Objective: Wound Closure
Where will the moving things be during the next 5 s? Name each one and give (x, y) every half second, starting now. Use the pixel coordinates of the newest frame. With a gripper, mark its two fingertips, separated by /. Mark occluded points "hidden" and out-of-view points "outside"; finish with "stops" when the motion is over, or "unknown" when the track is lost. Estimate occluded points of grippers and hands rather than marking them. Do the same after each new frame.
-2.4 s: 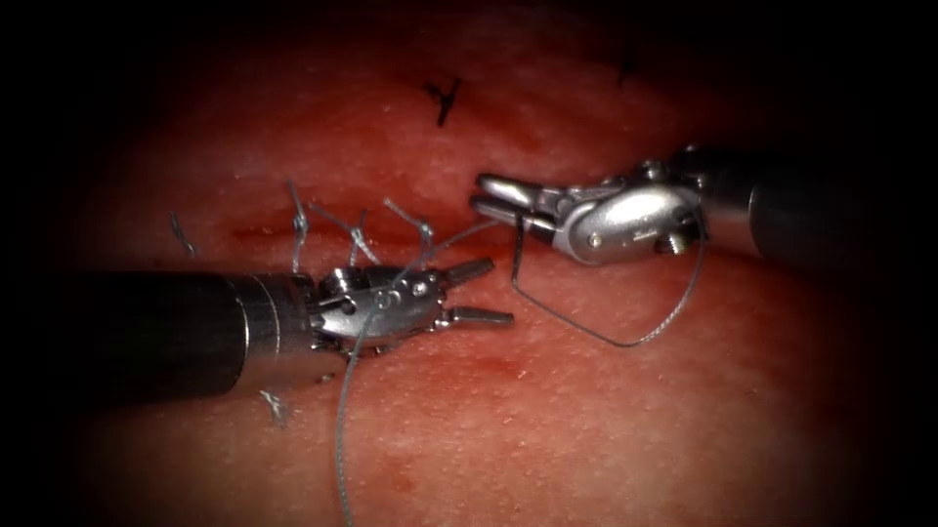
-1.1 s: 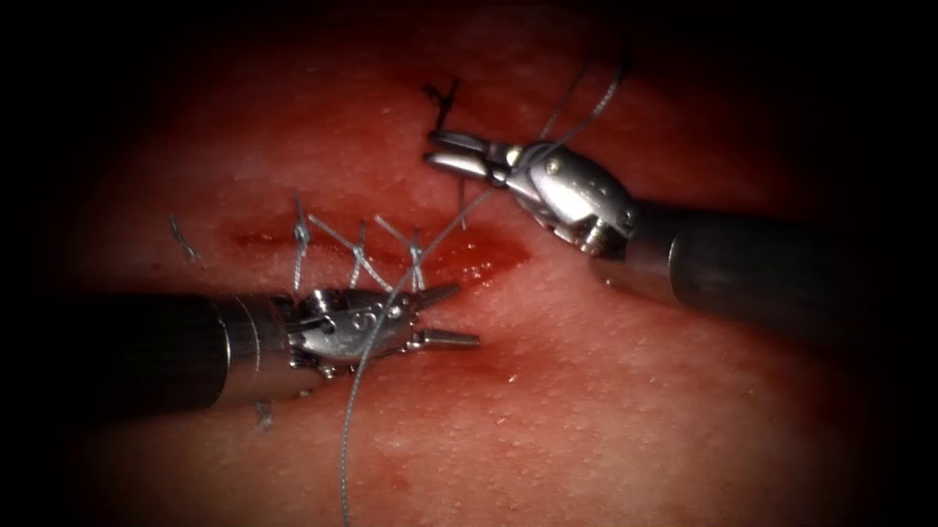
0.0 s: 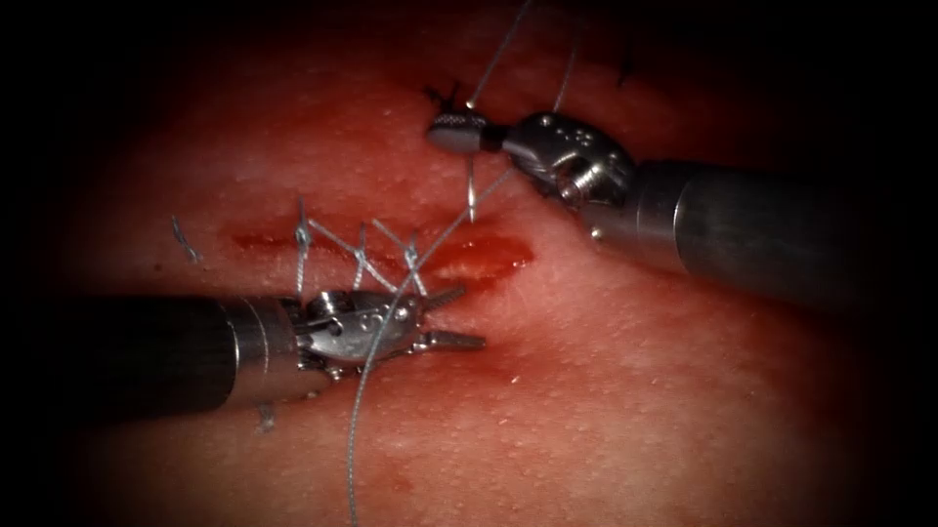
curved suture needle: (472, 168) (467, 195) (469, 230) (474, 254) (475, 246) (474, 247) (472, 256) (472, 242) (475, 234) (477, 229) (478, 220)
gray suture thread: (451, 228) (454, 225) (456, 230) (458, 239) (456, 237) (459, 236) (454, 247) (463, 236) (467, 234) (465, 233) (459, 235)
left gripper: (465, 291)/(485, 343) (466, 291)/(488, 343) (467, 292)/(489, 344) (464, 293)/(484, 346) (460, 290)/(481, 343) (460, 292)/(479, 345) (459, 296)/(475, 353) (457, 296)/(466, 354) (479, 275)/(482, 335) (494, 260)/(496, 313) (494, 267)/(494, 294)
right gripper: (432, 123)/(428, 136) (425, 151)/(421, 163) (420, 190)/(417, 202) (431, 200)/(425, 225) (439, 167)/(429, 213) (446, 164)/(439, 203) (456, 184)/(451, 201) (465, 155)/(454, 203) (478, 155)/(469, 206) (490, 168)/(480, 223) (493, 179)/(484, 235)

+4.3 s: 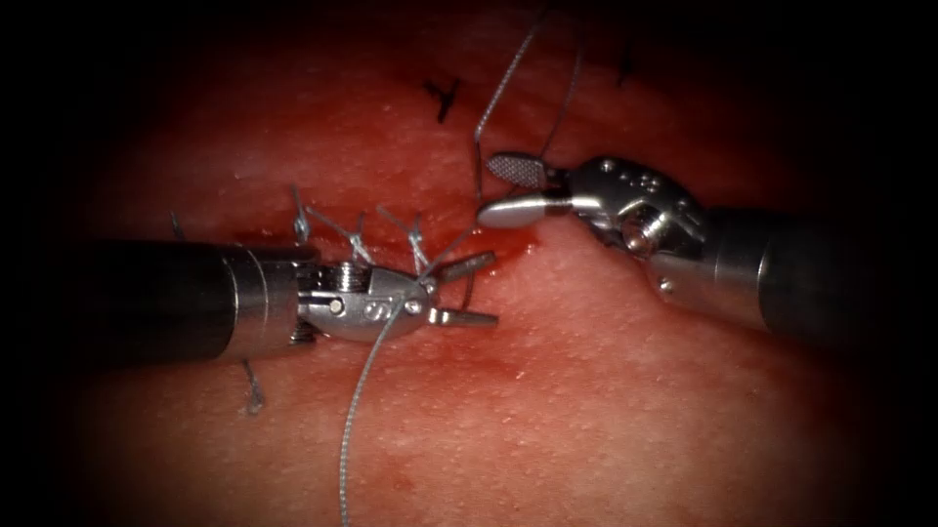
curved suture needle: (476, 233) (477, 224) (474, 232) (464, 294) (435, 295) (433, 234) (451, 205) (466, 195) (481, 186) (479, 184) (476, 179)
gray suture thread: (467, 233) (461, 235) (454, 234) (466, 258) (510, 294) (563, 300) (565, 295) (529, 287) (494, 278) (514, 287) (535, 294)
left gripper: (494, 258)/(497, 321) (494, 264)/(495, 301) (498, 278)/(499, 301) (492, 337)/(490, 361) (464, 345)/(459, 371) (472, 292)/(470, 319) (493, 269)/(492, 295) (507, 264)/(506, 290) (520, 259)/(520, 284) stops
right gripper: (488, 164)/(478, 218) (492, 175)/(482, 230) (499, 189)/(492, 247) (513, 191)/(509, 256) (537, 191)/(533, 266) (611, 271)/(616, 349) (630, 255)/(633, 326) (592, 147)/(582, 206) (554, 38)/(531, 86) (488, 135)/(472, 176) (503, 153)/(482, 188)

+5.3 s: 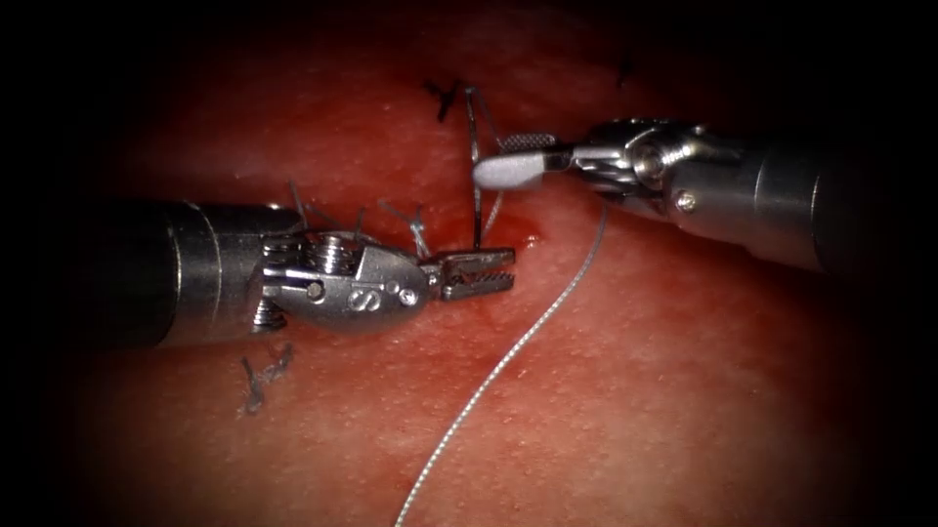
curved suture needle: (475, 176) (482, 180) (490, 184) (499, 188) (511, 194) (522, 199) (524, 199) stops
gray suture thread: (535, 293) (535, 296) (535, 298) (535, 302) (535, 308) stops
left gripper: (514, 255)/(513, 281) (517, 259)/(515, 286) (520, 264)/(517, 290) (520, 268)/(517, 294) (514, 271)/(512, 298) (508, 275)/(507, 301) (506, 277)/(504, 303) (509, 277)/(508, 303) stops
right gripper: (497, 143)/(473, 174) (488, 151)/(468, 182) (480, 158)/(463, 190) (475, 167)/(462, 201) (476, 180)/(466, 217) (478, 192)/(470, 233) (503, 195)/(496, 236) (519, 192)/(510, 233) (497, 174)/(488, 212) (490, 174)/(481, 205) (487, 185)/(481, 200)

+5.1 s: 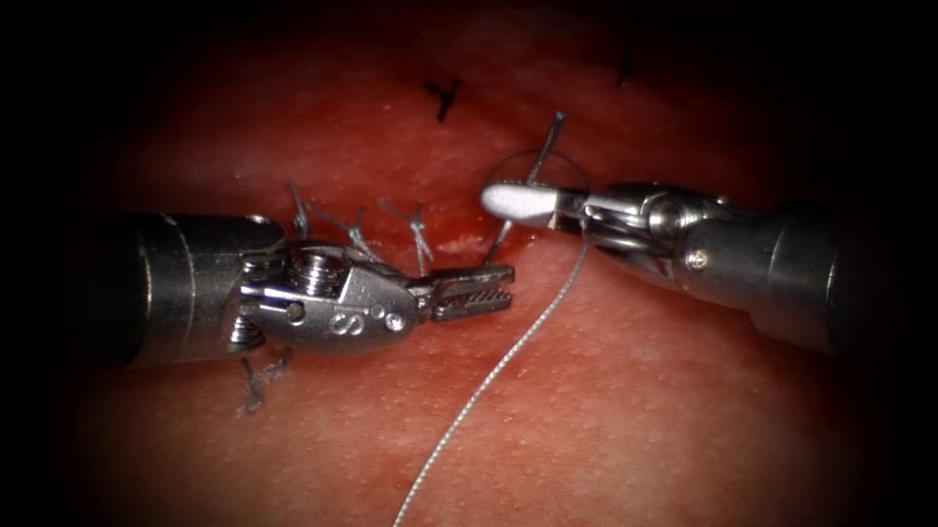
curved suture needle: (525, 190) (533, 198) (541, 200) (547, 207) (529, 227) (512, 233) (500, 218) (491, 206) (497, 206) (497, 212) (493, 228)
gray suture thread: (535, 310) (539, 313) (537, 313) (534, 314) (517, 317) (499, 317) (478, 312) (467, 308) (492, 312) (507, 314) (509, 319)
left gripper: (513, 274)/(511, 300) (523, 281)/(520, 309) (521, 279)/(519, 312) (513, 275)/(513, 312) (493, 269)/(493, 290) (478, 263)/(477, 275) (470, 259)/(467, 269) (461, 260)/(457, 269) (458, 269)/(454, 277) (461, 269)/(456, 279) (461, 266)/(456, 285)
right gripper: (487, 187)/(481, 199) (509, 177)/(499, 194) (511, 180)/(500, 197) (511, 172)/(505, 185) (507, 154)/(502, 174) (497, 139)/(492, 163) (480, 129)/(474, 154) (467, 121)/(460, 146) (471, 126)/(465, 150) (470, 137)/(464, 160) (460, 164)/(456, 186)

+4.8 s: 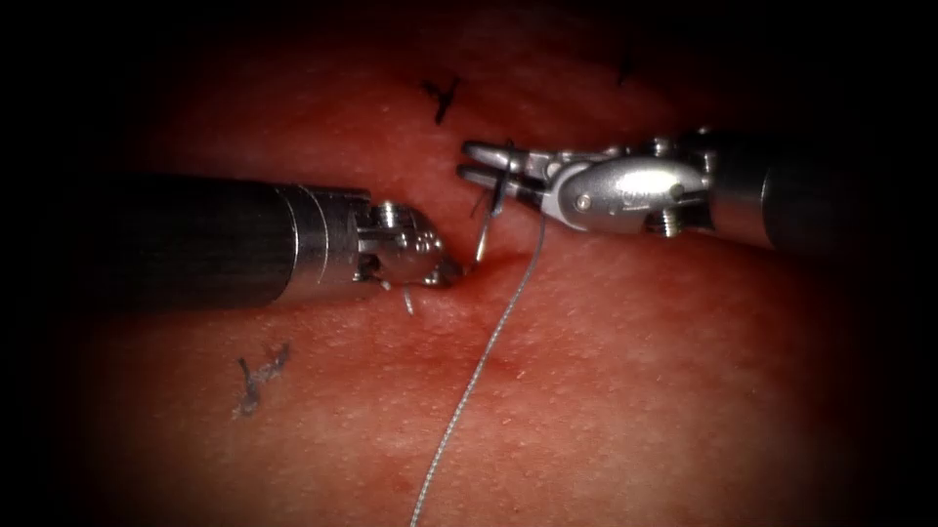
curved suture needle: (491, 220) (495, 242) (514, 227) (511, 228) (498, 222) (485, 217) (486, 220) (485, 222) (482, 229) (479, 234) (477, 238)
gray suture thread: (507, 315) (513, 325) (507, 318) (498, 318) (485, 315) (472, 312) (475, 311) (485, 307) stops
left gripper: (463, 269)/(457, 280) (457, 262)/(454, 294) (504, 346)/(504, 367) (500, 348)/(500, 366) (494, 343)/(494, 356) (488, 337)/(488, 347) (495, 340)/(495, 352) (496, 342)/(496, 354) (498, 342)/(498, 357) (503, 324)/(503, 354) (508, 307)/(509, 351)
right gripper: (462, 148)/(457, 170) (457, 189)/(454, 211) (475, 157)/(469, 180) (467, 165)/(463, 189) (456, 154)/(454, 177) (444, 142)/(444, 165) (443, 150)/(444, 173) (443, 163)/(442, 179) (449, 177)/(451, 196) (488, 185)/(498, 216) (527, 193)/(545, 237)

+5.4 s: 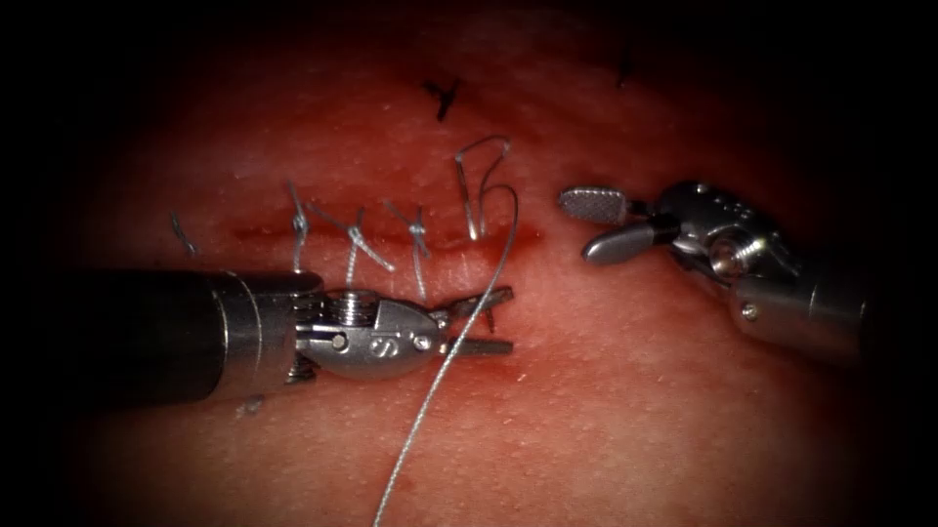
curved suture needle: (475, 242) (459, 295) (443, 348) (413, 327) (354, 187) (265, 129) (211, 120) (187, 118) (207, 128) (230, 141) (229, 145)
gray suture thread: (478, 302) (467, 313) (456, 324) (453, 328) (551, 241) (590, 161) (510, 151) (448, 155) (456, 163) (456, 194) (444, 227)
left gripper: (511, 293)/(513, 348) (476, 325)/(472, 364) (440, 358)/(430, 380) (407, 348)/(393, 372) (346, 218)/(342, 256) (249, 167)/(256, 213) (187, 169)/(198, 214) (158, 175)/(170, 218) (187, 185)/(197, 224) (227, 195)/(235, 228) (230, 193)/(237, 222)
right gripper: (558, 199)/(583, 253) (548, 233)/(573, 290) (538, 267)/(563, 326) (553, 274)/(566, 350) (505, 323)/(517, 420) (421, 346)/(420, 422) (442, 285)/(421, 358) (461, 250)/(435, 310) (456, 295)/(445, 322) (447, 398)/(444, 412) (409, 498)/(406, 514)

